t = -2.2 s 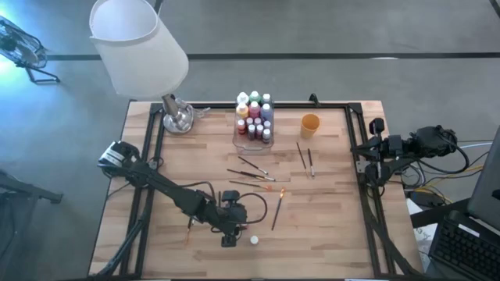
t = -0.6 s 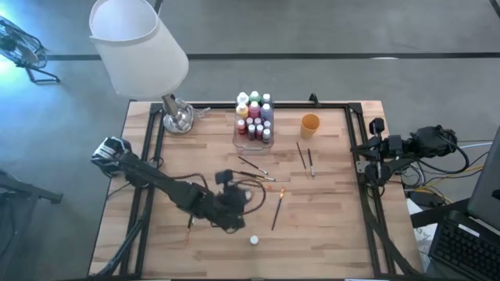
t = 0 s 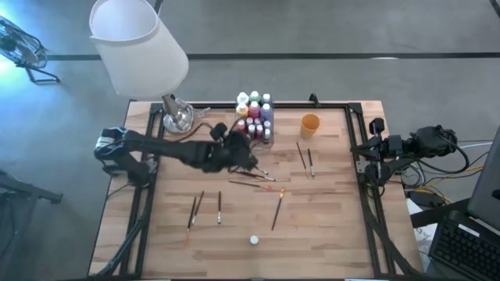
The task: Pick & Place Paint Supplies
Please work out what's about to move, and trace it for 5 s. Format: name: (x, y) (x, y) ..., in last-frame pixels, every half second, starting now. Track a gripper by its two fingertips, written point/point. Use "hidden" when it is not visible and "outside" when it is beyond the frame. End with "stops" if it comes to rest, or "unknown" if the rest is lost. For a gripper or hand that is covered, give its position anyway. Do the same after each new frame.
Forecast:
robot's left gripper: (244, 133)/(249, 138) (241, 123)/(246, 127) (239, 126)/(244, 129) (240, 128)/(245, 131) (240, 127)/(244, 130) (240, 124)/(247, 128) (245, 119)/(252, 125) (254, 148)/(257, 158) (246, 209)/(244, 221) (242, 234)/(238, 246) (249, 238)/(245, 250)

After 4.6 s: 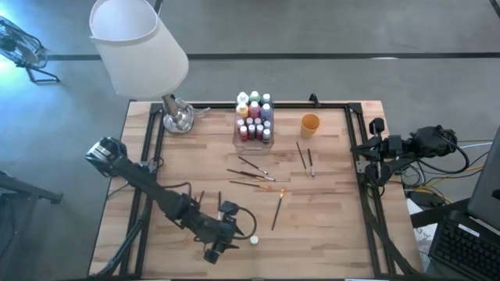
robot's left gripper: (243, 235)/(239, 247) (250, 237)/(247, 248) (253, 232)/(250, 244) (256, 234)/(254, 245) (258, 232)/(255, 244) (257, 233)/(255, 245) (258, 235)/(255, 246) (259, 236)/(256, 246) (260, 235)/(257, 247) (261, 234)/(258, 245) (261, 235)/(259, 242)

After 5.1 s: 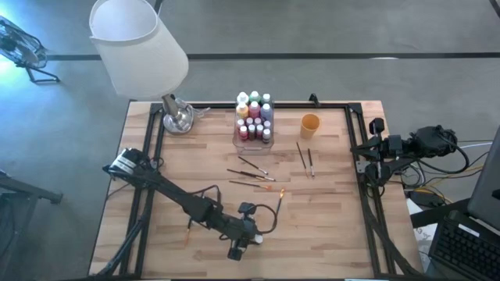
dark paint bottle with white cap: (258, 238) (258, 226) (256, 173) (252, 138) (249, 132) (251, 136) (254, 138) stops
robot's left gripper: (261, 235)/(259, 242) (260, 224)/(259, 232) (257, 163)/(260, 170) (247, 128)/(252, 134) (248, 124)/(252, 129) (250, 128)/(253, 132) (252, 131)/(256, 135) (252, 130)/(256, 134) (250, 128)/(256, 134) (253, 126)/(259, 132) (255, 118)/(261, 125)

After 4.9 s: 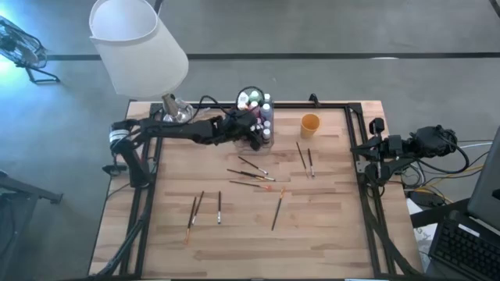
robot's left gripper: (256, 120)/(261, 127) (257, 127)/(260, 135) (240, 176)/(238, 185) (226, 197)/(224, 204) (210, 191)/(209, 196) (194, 183)/(193, 187) (198, 175)/(198, 182) (205, 190)/(206, 197) (192, 223)/(195, 229) (186, 220)/(190, 225) (202, 187)/(205, 193)

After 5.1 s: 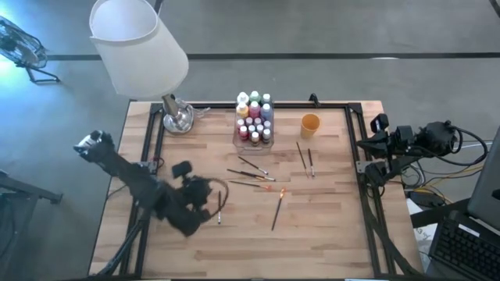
robot's left gripper: (209, 181)/(212, 188) (213, 170)/(214, 173) (197, 162)/(198, 165) stops
robot's right gripper: (356, 144)/(356, 144) (348, 150)/(348, 150) (328, 154)/(328, 154) (321, 161)/(321, 161) (325, 164)/(325, 163) (316, 172)/(321, 168) (310, 180)/(318, 175) (309, 182)/(317, 178) (310, 179)/(317, 176) (311, 178)/(316, 175) (313, 176)/(316, 175)

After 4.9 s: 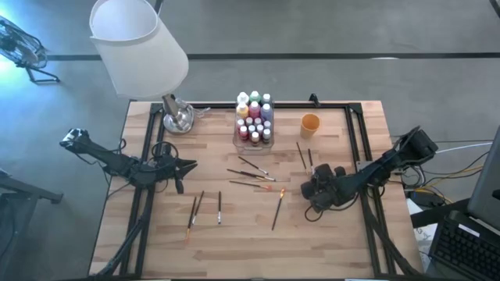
black paintbrush with silver ferrule: (311, 163) (308, 164) (312, 157) (316, 130) (315, 113) (315, 108) (316, 106) hidden hidden hidden hidden
robot's right gripper: (312, 177)/(316, 175) (314, 176)/(314, 176) (319, 169)/(319, 169) (326, 141)/(326, 141) (328, 124)/(328, 124) (319, 115)/(319, 115) (326, 123)/(326, 123) (329, 130)/(329, 130) (324, 129)/(324, 129) (318, 129)/(318, 129) (318, 129)/(318, 129)

